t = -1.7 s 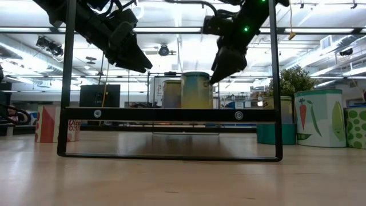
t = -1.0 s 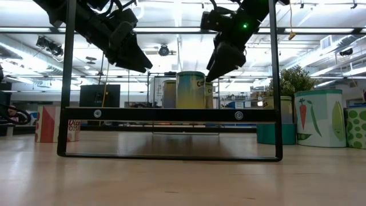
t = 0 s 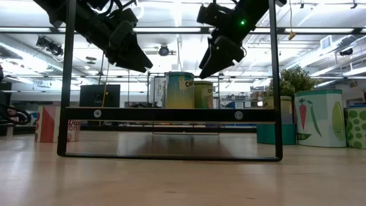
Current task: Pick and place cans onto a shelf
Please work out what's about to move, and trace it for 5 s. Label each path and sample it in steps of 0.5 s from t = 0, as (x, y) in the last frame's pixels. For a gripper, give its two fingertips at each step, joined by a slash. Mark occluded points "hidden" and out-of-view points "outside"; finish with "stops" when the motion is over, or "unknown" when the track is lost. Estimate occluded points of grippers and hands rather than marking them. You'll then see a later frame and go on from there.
robot's right gripper: (201, 78)/(201, 68) (194, 75)/(194, 63) (193, 74)/(193, 63) (197, 80)/(195, 66) (191, 81)/(190, 67) (193, 80)/(192, 67) (220, 80)/(218, 69) (245, 89)/(241, 86) (259, 109)/(256, 107) (272, 111)/(269, 109) (279, 119)/(276, 117)

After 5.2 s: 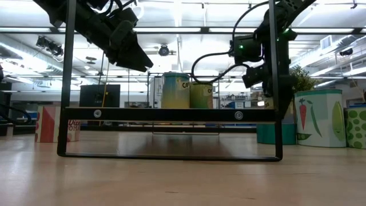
yellow and blue can: (279, 117) (260, 92) (240, 67) (223, 75) (212, 87) (208, 90) (206, 92) stops
robot's right gripper: (280, 122)/(276, 120) (261, 96)/(258, 97) (241, 67)/(236, 73) (217, 77)/(212, 80) (211, 90)/(206, 92) (212, 90)/(207, 90) (213, 91)/(210, 88) (216, 91)/(211, 88) (211, 78)/(206, 75) (208, 78)/(205, 71) (206, 75)/(203, 67)

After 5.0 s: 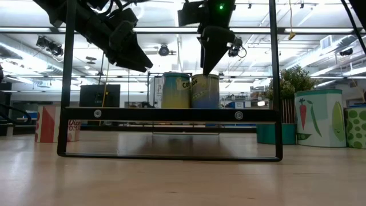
white mixed vegetables can: (320, 118) (320, 118) (320, 118) (320, 118) (316, 114) (293, 91) (270, 69) (240, 71) (222, 78) (217, 85) (216, 86)
robot's left gripper: (146, 70)/(153, 65) (145, 72)/(152, 67) (145, 71)/(152, 67) (145, 71)/(152, 67) (145, 71)/(152, 67) (144, 76)/(145, 69) (144, 75)/(144, 68) (145, 73)/(146, 66) stops
robot's right gripper: (206, 75)/(203, 67) (225, 63)/(220, 58) (265, 79)/(250, 81) (295, 99)/(277, 98) (322, 117)/(301, 114) (323, 113)/(303, 112) (278, 67)/(264, 75) (240, 62)/(229, 73) (228, 75)/(218, 83) (223, 72)/(213, 82) (228, 62)/(217, 73)

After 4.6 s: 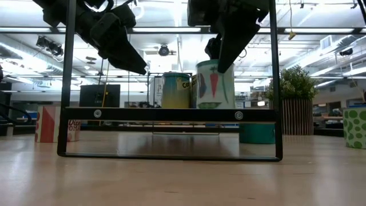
white mixed vegetables can: (216, 86) (216, 86) (217, 86) (217, 86) (217, 86) (217, 86) (217, 86) (217, 86) (212, 86) (205, 84) (200, 83)
green dotted peas can: (365, 128) (365, 128) (365, 128) (365, 128) (365, 128) (365, 128) (346, 113) (294, 84) (250, 69) (231, 76) (224, 85)
robot's right gripper: (222, 72)/(212, 82) (228, 55)/(216, 68) (268, 63)/(252, 69) (322, 98)/(304, 101) (363, 119)/(339, 119) outside (354, 118)/(334, 119) (294, 85)/(283, 91) (241, 66)/(237, 74) (228, 79)/(224, 84) (220, 87)/(216, 91)

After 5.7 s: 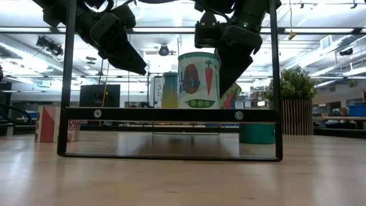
green dotted peas can: (222, 94) (216, 96) (209, 97) (206, 98) stops
robot's left gripper: (146, 73)/(146, 65) (146, 73)/(146, 65) (146, 73)/(146, 65) (146, 73)/(146, 65) (146, 72)/(146, 65) (146, 73)/(146, 65) (151, 84)/(155, 80) (119, 91)/(117, 85) (40, 86)/(28, 66) (18, 120)/(8, 120) (62, 119)/(58, 122)
robot's right gripper: (217, 97)/(214, 100) (213, 95)/(210, 99) (219, 99)/(216, 99) (220, 100)/(220, 97) (222, 96)/(225, 94) (243, 97)/(242, 92) (254, 89)/(252, 83) (234, 45)/(235, 41) (232, 52)/(232, 52) stops

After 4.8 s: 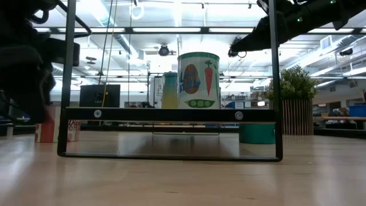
red and white diced tomatoes can: (58, 124) (63, 124) (74, 119) (99, 107) (133, 99) (155, 95) (158, 97) (160, 98) (164, 98) stops
robot's left gripper: (49, 121)/(43, 122) (71, 118)/(66, 120) (77, 131)/(70, 134) (107, 103)/(112, 100) (153, 98)/(163, 93) (156, 104)/(165, 98) (153, 100)/(159, 98) (142, 98)/(144, 102) (147, 102)/(152, 106) (146, 96)/(151, 98) (157, 78)/(157, 74)
robot's right gripper: (231, 49)/(231, 50) (231, 50)/(232, 50) (232, 51)/(232, 52) (232, 51)/(232, 52) (232, 52)/(232, 52) (232, 51)/(232, 52) (232, 51)/(232, 52) (232, 51)/(232, 52) (233, 52)/(232, 53) (236, 53)/(232, 56) (235, 56)/(230, 59)

